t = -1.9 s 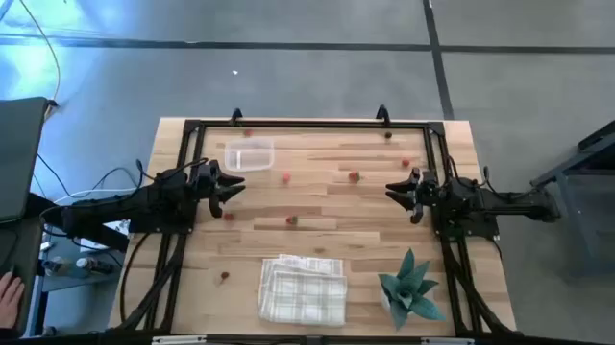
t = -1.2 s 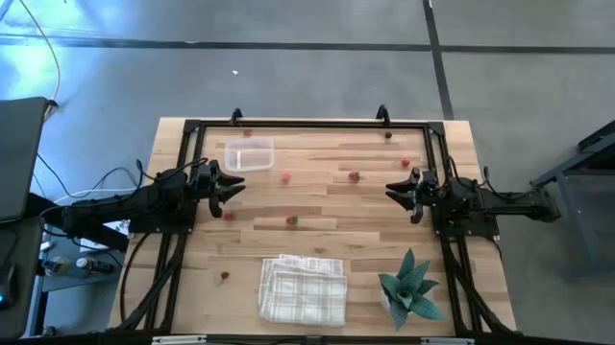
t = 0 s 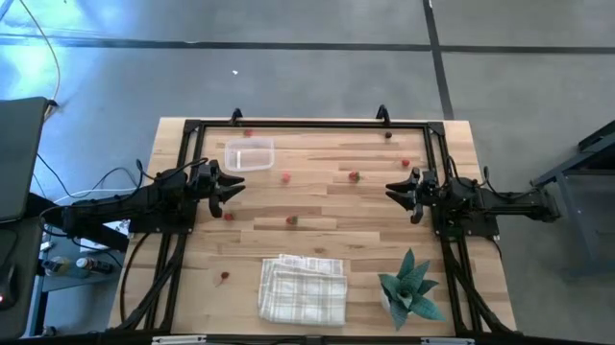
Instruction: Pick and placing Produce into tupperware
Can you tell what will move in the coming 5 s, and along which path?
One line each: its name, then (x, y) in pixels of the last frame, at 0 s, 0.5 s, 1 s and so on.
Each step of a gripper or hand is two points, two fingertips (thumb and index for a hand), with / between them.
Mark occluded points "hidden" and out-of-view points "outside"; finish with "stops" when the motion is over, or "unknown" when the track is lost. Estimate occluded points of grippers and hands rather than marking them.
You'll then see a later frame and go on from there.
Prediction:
robot's left gripper: (246, 181)/(247, 187) (242, 168)/(240, 170) (239, 162)/(236, 162) (200, 131)/(199, 137) (232, 111)/(240, 114) (232, 112)/(239, 113) (224, 127)/(231, 128) (224, 139)/(231, 140) (223, 144)/(230, 145) (220, 151)/(226, 153) (223, 155)/(224, 155)

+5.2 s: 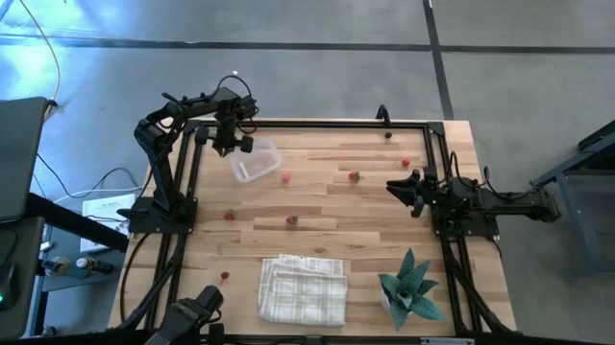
clear plastic container: (256, 160) (256, 160) (257, 160) (261, 159) (279, 158) (296, 159) (306, 161) (310, 164) (315, 166) stops
robot's left gripper: (222, 157)/(222, 157) (216, 168)/(217, 168) (225, 167)/(225, 167) (231, 165)/(232, 165) (253, 158)/(253, 158) (275, 154)/(275, 154) (284, 161)/(284, 161) (288, 168)/(288, 168) (306, 118)/(306, 118) (318, 136)/(318, 136) (325, 154)/(325, 154)

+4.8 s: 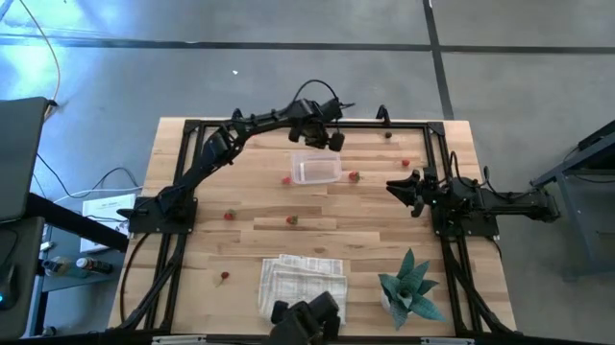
clear plastic container: (316, 167) (314, 177) (314, 177) (314, 184) (316, 193) (316, 193) (316, 193) (316, 193) (320, 194) stops
robot's left gripper: (321, 148)/(321, 148) (325, 161)/(325, 161) (309, 156)/(309, 156) (310, 166)/(310, 166) (300, 164)/(300, 164) (289, 153)/(289, 153) (274, 173)/(274, 173) (280, 185)/(280, 185) (288, 200)/(288, 200) (290, 203)/(290, 203) (281, 187)/(281, 187)

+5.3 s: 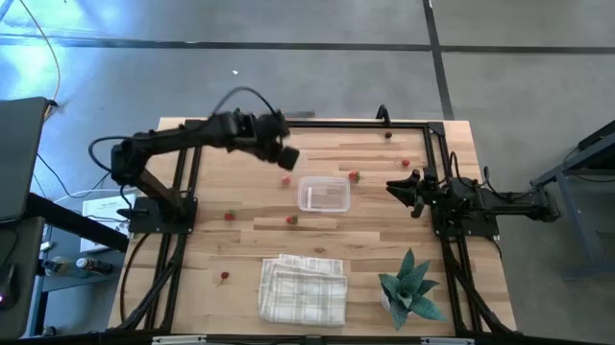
human hand: outside outside outside (226, 331)/(248, 315) (213, 330)/(238, 312) (212, 331)/(236, 312) (216, 329)/(237, 308) (218, 325)/(237, 303) (218, 323)/(238, 300) (217, 322)/(239, 297) (217, 321)/(238, 295)
robot's left gripper: (280, 153)/(280, 153) (256, 117)/(257, 117) (256, 126)/(256, 126) (259, 134)/(261, 133) (247, 138)/(249, 137) (254, 132)/(256, 131) (252, 140)/(253, 139) (253, 134)/(254, 133) (251, 136)/(252, 135) (249, 140)/(255, 134) (245, 137)/(252, 130)

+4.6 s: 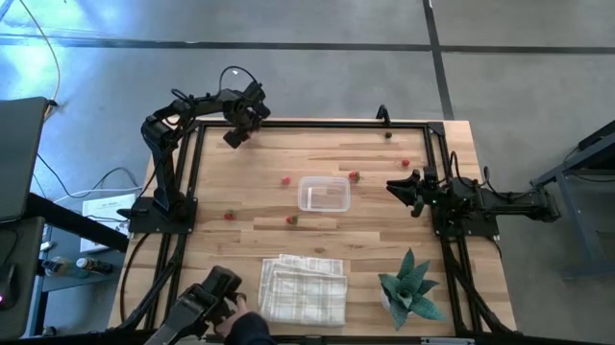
red strawberry: (247, 132) (247, 132) (247, 132) (247, 132) (248, 132) (250, 132) (250, 132) hidden (273, 137) hidden hidden
human hand: (217, 322)/(239, 296) (217, 321)/(238, 295) (217, 320)/(237, 293) (217, 319)/(236, 292) (217, 319)/(236, 293) (217, 320)/(236, 295) (217, 321)/(237, 297) (224, 327)/(248, 310) (231, 333)/(258, 322) outside outside
robot's left gripper: (250, 138)/(256, 132) (244, 137)/(251, 130) (244, 138)/(251, 131) (246, 136)/(253, 129) (247, 136)/(253, 130) (249, 134)/(252, 130) (249, 134)/(253, 131) (257, 138)/(262, 135) (279, 147)/(284, 146) (303, 155)/(307, 156) (330, 128)/(333, 132)

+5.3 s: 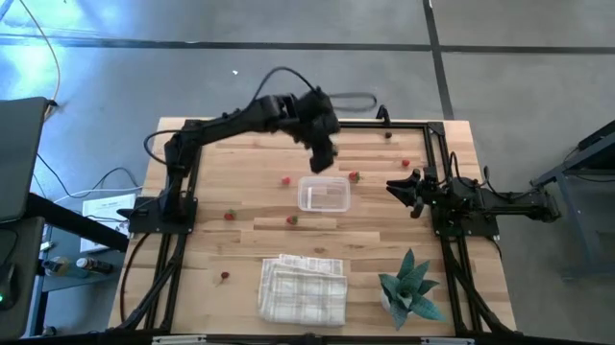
robot's left gripper: (334, 148)/(335, 154) (325, 181)/(326, 187) (322, 195)/(323, 201) (320, 196)/(321, 201) (321, 194)/(321, 199) stops

